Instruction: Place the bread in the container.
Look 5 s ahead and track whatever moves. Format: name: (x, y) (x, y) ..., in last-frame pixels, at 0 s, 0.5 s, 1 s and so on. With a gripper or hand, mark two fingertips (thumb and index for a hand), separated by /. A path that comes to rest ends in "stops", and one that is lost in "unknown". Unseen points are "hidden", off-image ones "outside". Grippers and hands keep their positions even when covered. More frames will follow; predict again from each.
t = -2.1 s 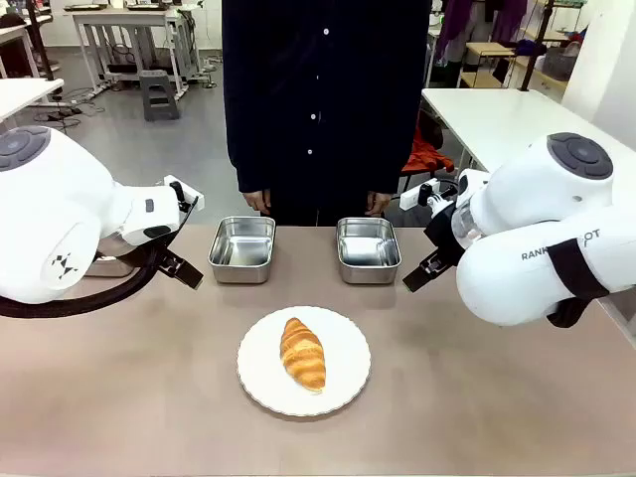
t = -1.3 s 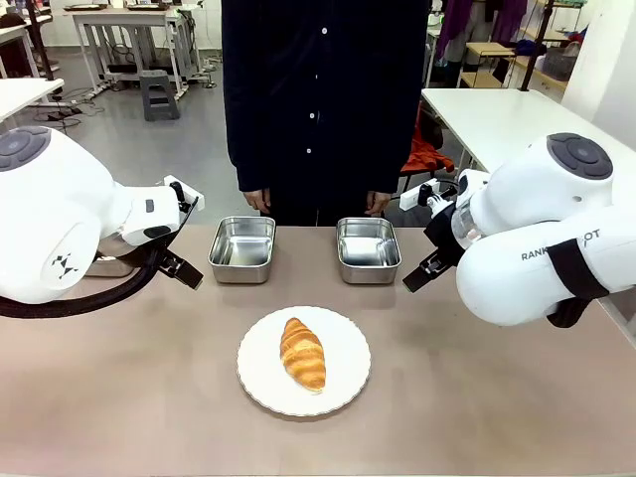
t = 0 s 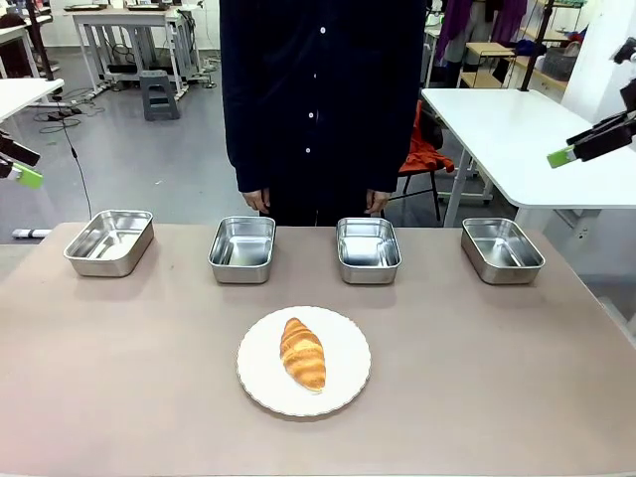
left gripper: (39, 183)/(41, 178) (48, 183)/(50, 178) (8, 155)/(10, 150) (1, 132)/(3, 127) (5, 132)/(7, 127) (9, 132)/(11, 126) stops
right gripper: (552, 164)/(549, 158) (545, 165)/(542, 159) (603, 134)/(601, 128) (617, 118)/(615, 111) (619, 119)/(617, 112) stops

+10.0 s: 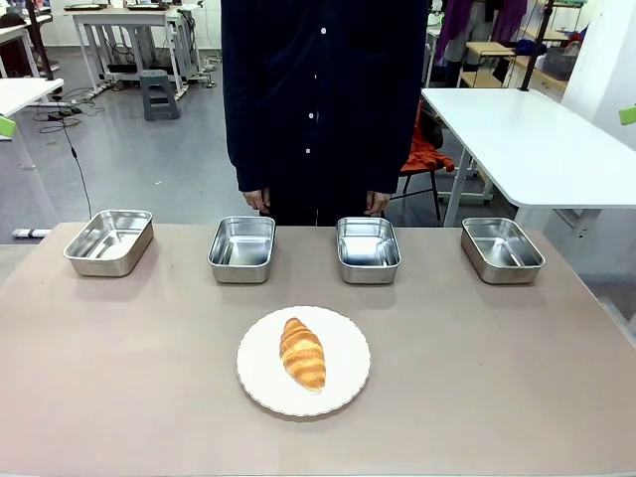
hand on the left: (267, 207)/(266, 213) (268, 207)/(266, 213) (268, 207)/(266, 213) (268, 208)/(266, 214) (268, 209)/(266, 215) (268, 209)/(266, 215) (268, 209)/(266, 215) (268, 209)/(266, 215) (267, 209)/(265, 215) (260, 208)/(258, 214) (241, 205)/(240, 212)
hand on the right: (369, 209)/(367, 214) (369, 209)/(367, 214) (369, 209)/(367, 214) (369, 209)/(367, 214) (370, 210)/(367, 215) (370, 210)/(367, 215) (370, 210)/(368, 215) (371, 210)/(369, 215) (450, 208)/(478, 213) (451, 214)/(484, 219) (452, 212)/(484, 219)

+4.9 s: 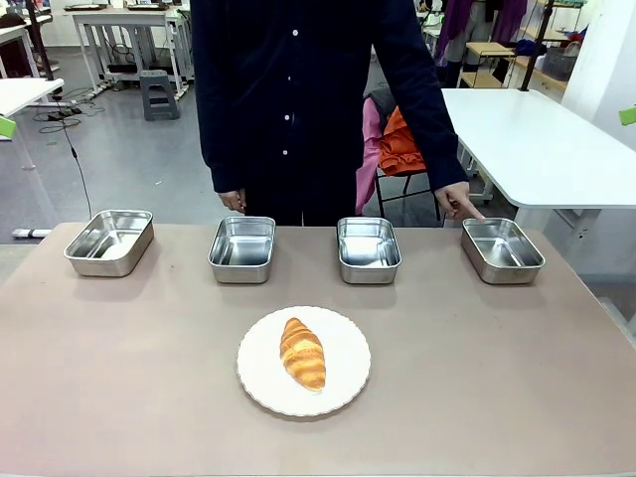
right gripper: (622, 120)/(620, 114) (621, 120)/(619, 114) (598, 114)/(596, 108) (491, 121)/(499, 114) (385, 236)/(433, 226) (368, 250)/(419, 242) (315, 297)/(369, 288) (290, 326)/(345, 316) (286, 342)/(339, 331) (281, 358)/(332, 347) (286, 362)/(327, 350)
hand on the left: (243, 206)/(242, 213) (233, 204)/(234, 211) (242, 209)/(242, 215) (265, 211)/(262, 215) stops

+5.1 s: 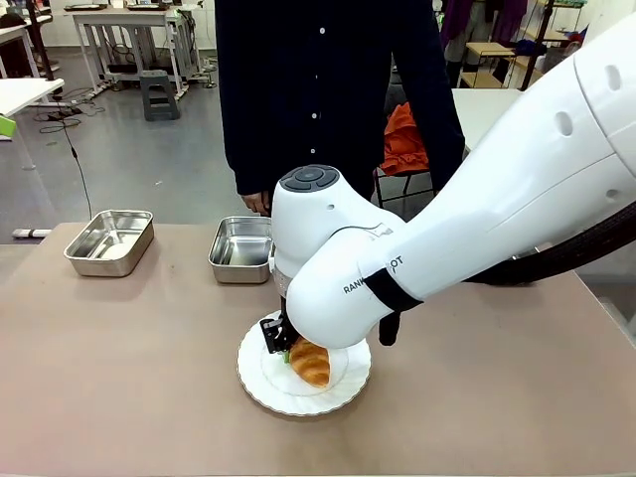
golden croissant: (308, 352) (310, 349) (360, 270) (428, 197) (457, 199) (486, 201) (501, 215) (512, 233) (515, 240) (513, 241) (496, 249)
right gripper: (287, 362)/(326, 350) (294, 358)/(325, 347) (339, 276)/(375, 266) (403, 199)/(442, 190) (432, 201)/(469, 193) (461, 203)/(496, 195) (479, 217)/(511, 210) (493, 235)/(523, 228) (495, 242)/(526, 233) (489, 242)/(525, 233) (481, 234)/(519, 230)

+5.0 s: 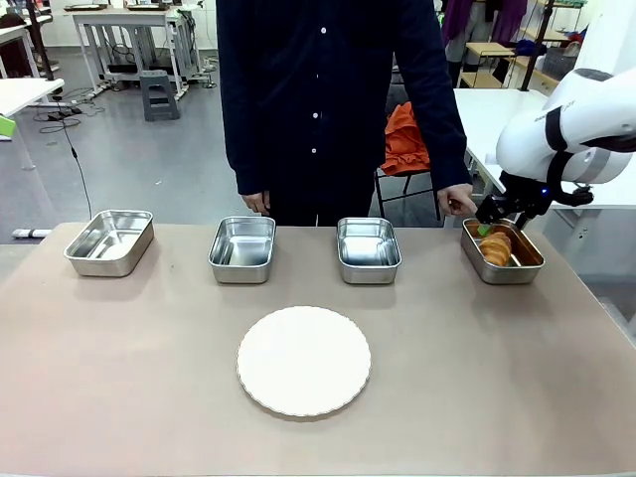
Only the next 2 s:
right gripper: (481, 234)/(519, 230) (481, 236)/(518, 231) (481, 236)/(518, 231) (489, 250)/(521, 242) (497, 264)/(524, 253)
hand on the right: (448, 214)/(481, 217) (448, 214)/(481, 217) (442, 212)/(470, 209) (411, 211)/(426, 212) (380, 210)/(382, 215)

